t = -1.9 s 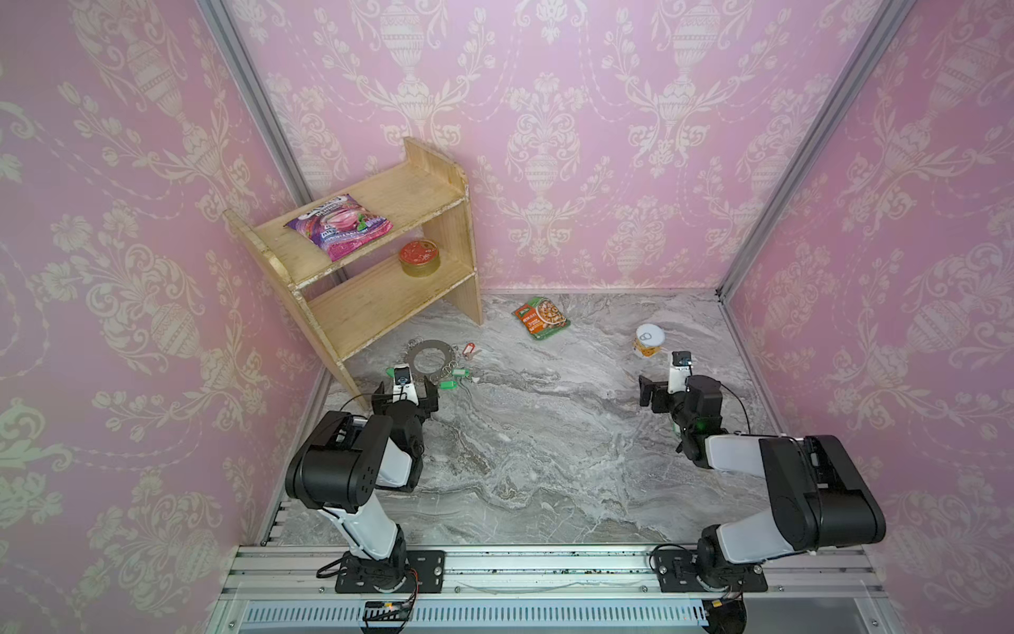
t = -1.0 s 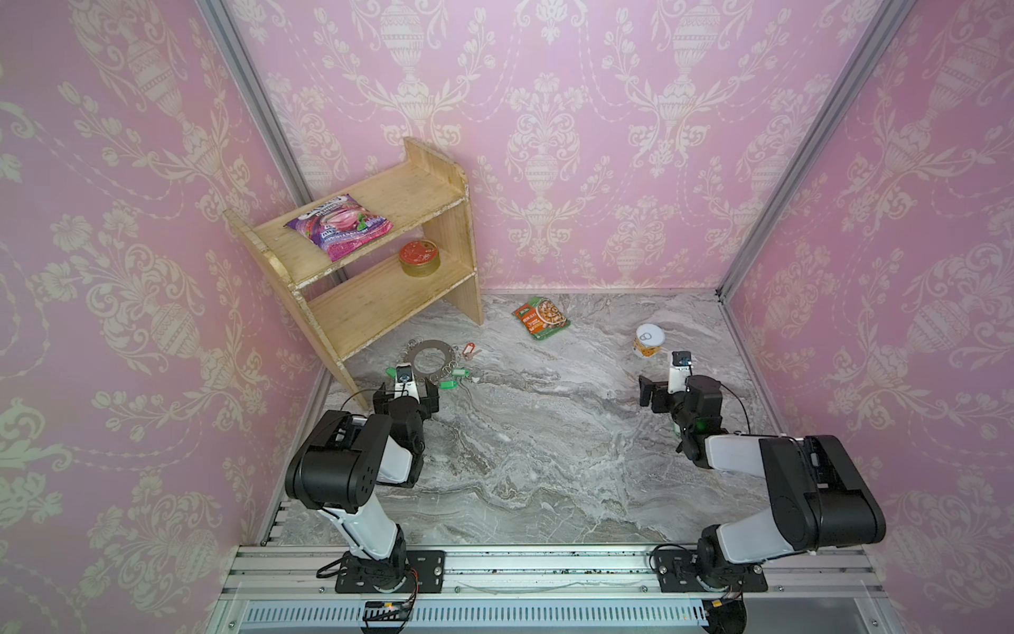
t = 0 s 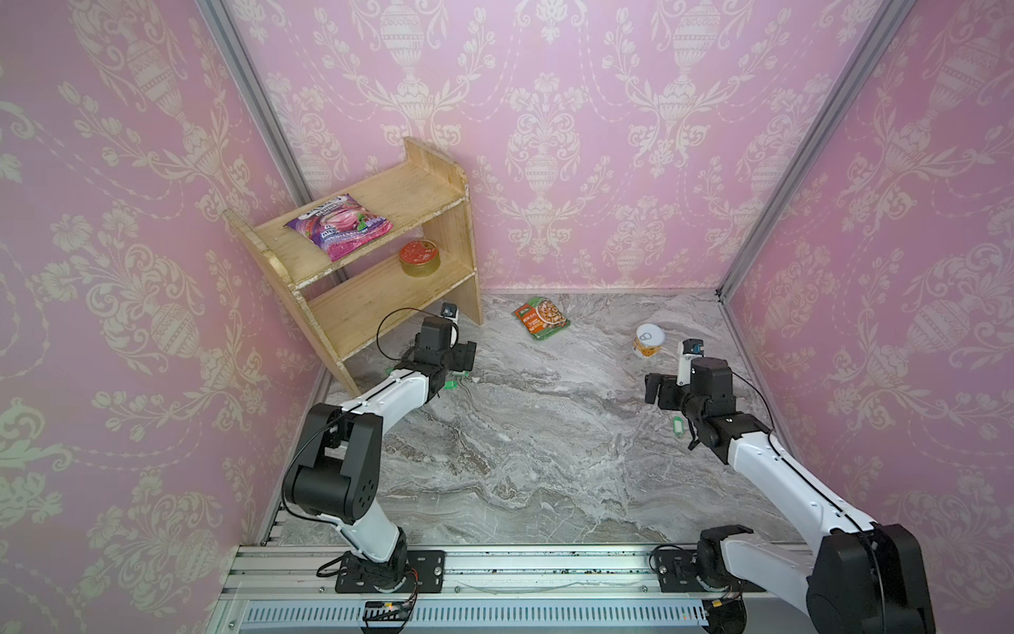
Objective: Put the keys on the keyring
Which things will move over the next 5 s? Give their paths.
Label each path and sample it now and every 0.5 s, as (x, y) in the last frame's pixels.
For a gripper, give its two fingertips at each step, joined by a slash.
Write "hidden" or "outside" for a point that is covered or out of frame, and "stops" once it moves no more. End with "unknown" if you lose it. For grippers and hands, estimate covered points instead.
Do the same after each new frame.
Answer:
large metal keyring with colored tags: (431, 363) (431, 363) (431, 363) (435, 367) (460, 395) (511, 444) (530, 457) (532, 458) (533, 459) (548, 458) (558, 456)
robot's left gripper: (433, 340)/(469, 346) (441, 354)/(474, 360) (438, 359)/(470, 361) (445, 365)/(473, 365) (473, 399)/(502, 402) (529, 446)/(558, 459) (542, 439)/(575, 451) (484, 431)/(524, 440) (501, 440)/(538, 448) (527, 429)/(562, 435) (547, 414)/(578, 423)
robot's right gripper: (647, 377)/(686, 380) (646, 381)/(685, 384) (646, 380)/(685, 383) (648, 379)/(688, 382) (646, 383)/(685, 388) (646, 389)/(685, 394) (639, 394)/(676, 400) (628, 395)/(664, 398) stops

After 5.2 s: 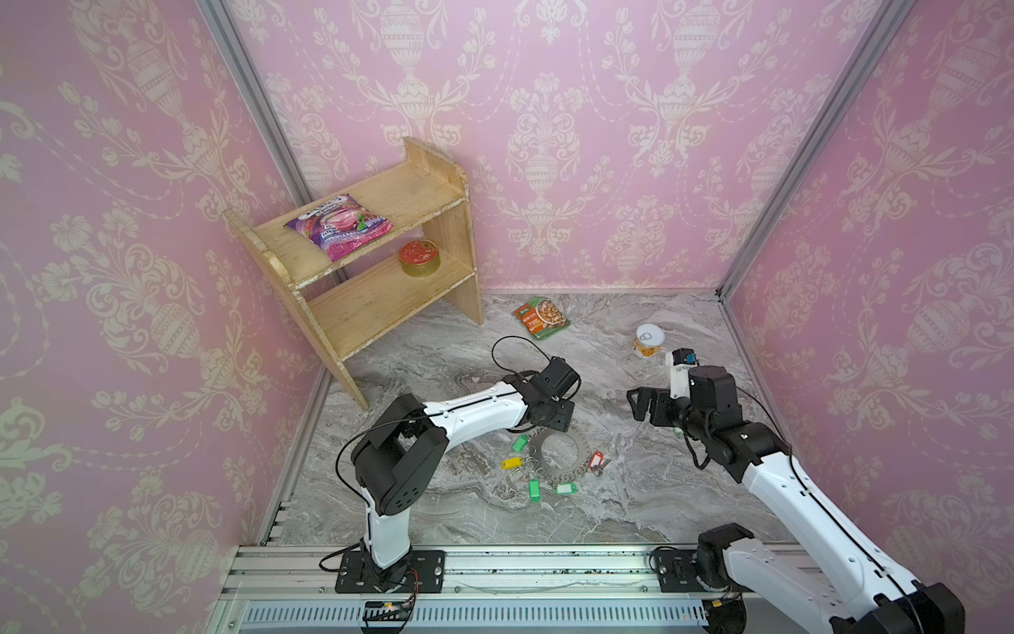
large metal keyring with colored tags: (558, 456) (558, 456) (558, 456) (558, 456) (556, 455) (555, 444) (574, 436) (585, 442) (585, 453) stops
robot's left gripper: (540, 410)/(565, 417) (536, 416)/(551, 420) (536, 421)/(548, 424) (535, 427)/(541, 429) (535, 430)/(535, 430) (538, 416)/(539, 417) (559, 407)/(560, 408) (576, 415)/(577, 416) (578, 421)/(578, 421) stops
robot's right gripper: (628, 393)/(666, 396) (628, 393)/(665, 396) (628, 393)/(665, 396) (628, 393)/(665, 396) (628, 393)/(665, 395) (625, 394)/(661, 396) (604, 398)/(626, 377) (608, 399)/(614, 372) (598, 422)/(598, 406) (587, 426)/(587, 417) (586, 424)/(586, 424)

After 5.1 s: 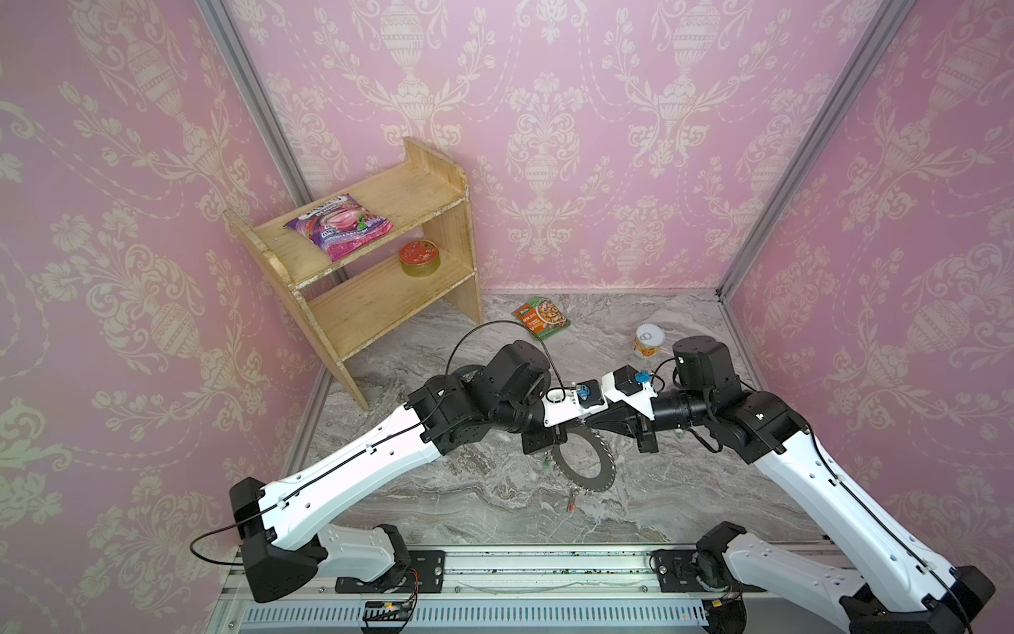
large metal keyring with colored tags: (583, 455) (583, 428) (578, 441) (591, 434) (587, 429) (585, 434) (585, 439) (596, 437) (585, 438) (588, 437) (596, 443)
robot's left gripper: (578, 423)/(578, 425) (566, 395)/(576, 420) (579, 399)/(584, 412) (580, 394)/(587, 411) (560, 384)/(572, 404) (569, 385)/(582, 410) (581, 390)/(589, 406) (592, 395)/(597, 407) (598, 402)/(599, 404) stops
robot's right gripper: (586, 424)/(586, 423) (588, 414)/(588, 414) (591, 406)/(591, 405) (593, 403)/(593, 403) (596, 402)/(596, 402) (597, 407)/(597, 407) (602, 405)/(602, 404) stops

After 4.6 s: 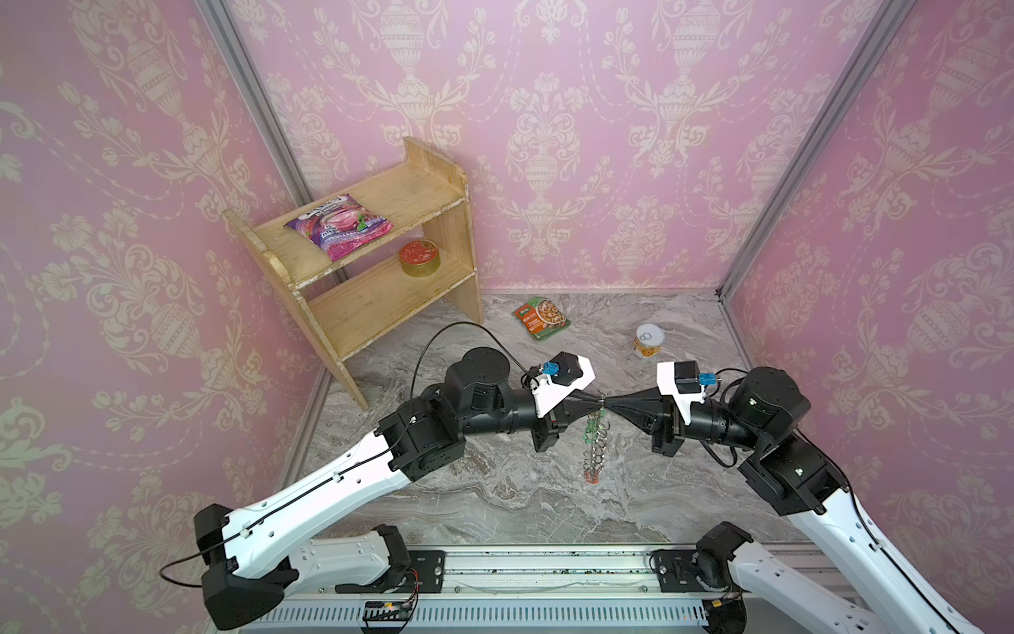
robot's left gripper: (599, 402)/(600, 407) (601, 406)/(601, 407) (594, 412)/(594, 413) (597, 416)/(598, 417) (602, 411)/(602, 412) (613, 406)/(613, 407) (617, 405)/(618, 406) (619, 408)/(619, 409) (608, 394)/(614, 419) (596, 395)/(601, 412) (608, 400)/(612, 414)
robot's right gripper: (605, 402)/(605, 402) (606, 403)/(606, 401) (620, 421)/(626, 393) (608, 421)/(609, 404) (606, 421)/(607, 406) (620, 419)/(621, 406) (620, 412)/(622, 402) (621, 408)/(621, 406) (623, 404)/(623, 404) (622, 409)/(622, 409) (619, 415)/(619, 414)

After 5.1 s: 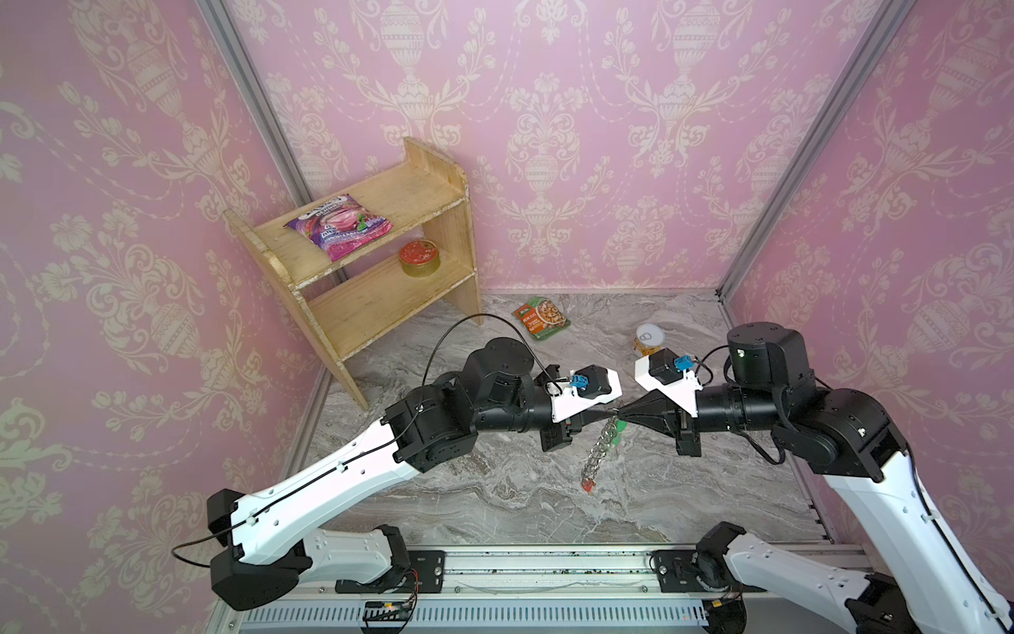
large metal keyring with colored tags: (602, 449) (610, 449) (607, 444) (611, 435) (613, 430) (615, 433) (617, 441) (618, 441) (606, 448) stops
robot's left gripper: (610, 402)/(613, 414) (614, 411)/(615, 412) (614, 409)/(614, 410) (624, 395)/(624, 396) (626, 391)/(626, 392) (627, 394)/(627, 395) (625, 395)/(626, 396) (607, 394)/(613, 414) stops
robot's right gripper: (619, 415)/(619, 414) (619, 414)/(619, 414) (639, 416)/(643, 395) (634, 404)/(636, 388) (634, 404)/(635, 389) (626, 403)/(626, 393) (629, 400)/(629, 399) (629, 409)/(629, 409) stops

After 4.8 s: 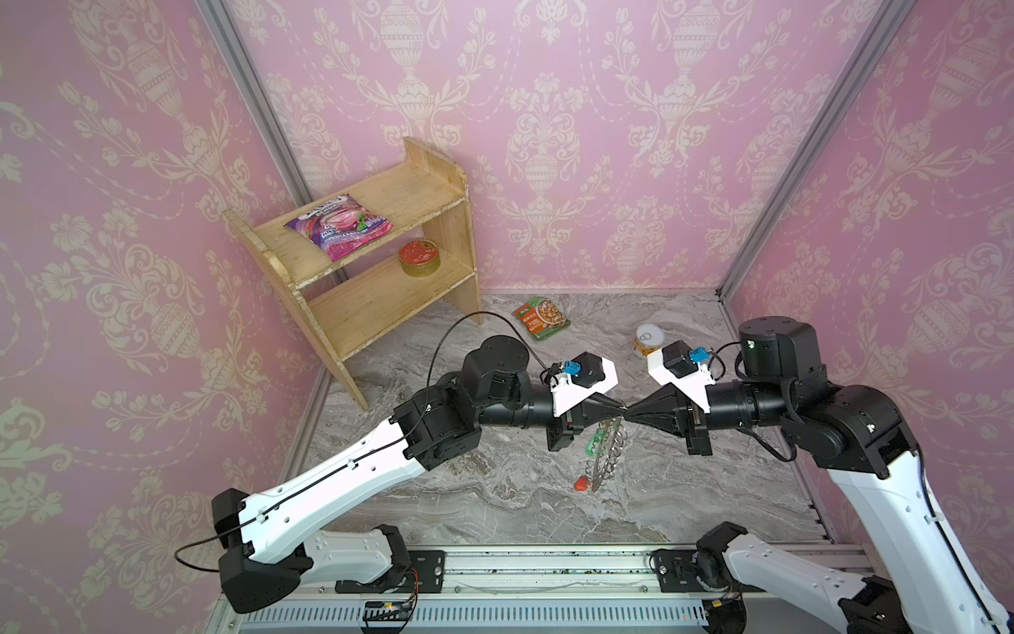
large metal keyring with colored tags: (605, 452) (610, 451) (611, 450) (602, 451) (594, 447) (589, 447) (585, 453) (581, 459) (578, 463) (579, 457) (578, 452)
robot's left gripper: (620, 407)/(621, 412) (620, 408)/(621, 413) (621, 411)/(621, 412) (617, 409)/(617, 410) (607, 411)/(607, 412) (583, 409)/(583, 410) (582, 421)/(582, 422) (583, 425)/(584, 426) (583, 426)/(584, 426) (583, 424)/(583, 425) (577, 415)/(579, 425)
robot's right gripper: (625, 415)/(625, 415) (624, 415)/(624, 415) (624, 415)/(624, 415) (628, 424)/(631, 394) (628, 420)/(648, 372) (620, 393)/(649, 369) (609, 420)/(610, 389) (593, 433)/(592, 413) (587, 428)/(586, 423) (586, 426)/(586, 426) (591, 420)/(591, 420)

